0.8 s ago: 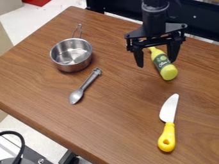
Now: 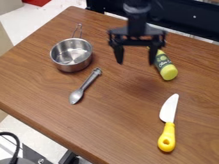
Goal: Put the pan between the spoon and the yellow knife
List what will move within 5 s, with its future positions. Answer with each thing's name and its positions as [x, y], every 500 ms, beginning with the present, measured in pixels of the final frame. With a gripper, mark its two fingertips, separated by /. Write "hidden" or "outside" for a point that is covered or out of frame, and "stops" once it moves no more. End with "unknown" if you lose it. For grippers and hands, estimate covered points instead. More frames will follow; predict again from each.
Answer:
small steel pan: [72, 54] [72, 54] [72, 54] [72, 54] [72, 54] [72, 54] [72, 52] [72, 43] [77, 43] [87, 56] [98, 70]
black robot gripper: [120, 63]/[151, 64] [92, 49]/[118, 54] [71, 41]/[92, 48] [74, 50]/[96, 56] [77, 56]/[99, 61] [82, 58]/[96, 61] [87, 56]/[91, 58] [88, 49]/[92, 50] [94, 49]/[98, 50] [106, 61]/[110, 61] [118, 73]/[123, 73]

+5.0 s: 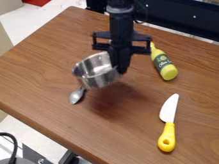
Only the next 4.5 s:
small steel pan: [98, 70] [113, 81] [120, 91] [120, 96] [120, 99] stops
black robot gripper: [118, 73]/[123, 73] [134, 86]/[139, 87] [142, 97]/[147, 98] [141, 105]/[146, 106] [141, 110]/[147, 112] [137, 110]/[149, 113] [130, 101]/[156, 106] [130, 78]/[163, 82] [141, 56]/[172, 56] [138, 46]/[167, 46]

